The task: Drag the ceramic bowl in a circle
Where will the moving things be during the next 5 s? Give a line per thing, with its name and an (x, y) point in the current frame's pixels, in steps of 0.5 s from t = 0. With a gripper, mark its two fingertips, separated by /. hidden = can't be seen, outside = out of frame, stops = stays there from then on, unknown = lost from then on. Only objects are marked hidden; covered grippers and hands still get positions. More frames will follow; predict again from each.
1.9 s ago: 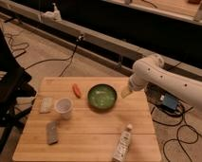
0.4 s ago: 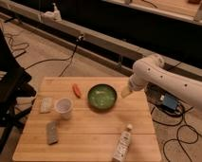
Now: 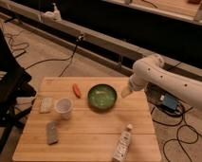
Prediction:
green ceramic bowl: (102, 97) (102, 97) (102, 97) (102, 97) (102, 97) (102, 97) (104, 102) (110, 104) (115, 99) (104, 96) (100, 107)
robot's right gripper: (124, 97)/(139, 90) (121, 97)/(137, 92) (115, 95)/(130, 94) (112, 95)/(128, 94) (110, 100)/(125, 99) (109, 104)/(121, 104) (114, 105)/(117, 105) (124, 103)/(125, 103) (130, 97)/(131, 97) (118, 90)/(119, 90) (115, 102)/(116, 101)

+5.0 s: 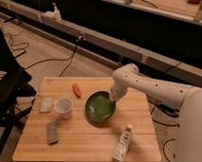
green ceramic bowl: (100, 107) (112, 106) (107, 98) (100, 103) (110, 104) (115, 99) (106, 99) (107, 108) (120, 104) (109, 98) (115, 106)
robot's right gripper: (115, 102)/(116, 101) (127, 105)/(128, 105) (122, 95)/(123, 94) (112, 97)/(113, 97) (126, 104)/(127, 104) (129, 96)/(130, 95) (117, 94)/(118, 93) (120, 104)/(121, 103) (133, 101)/(134, 101) (122, 94)/(123, 94) (122, 106)/(122, 106)

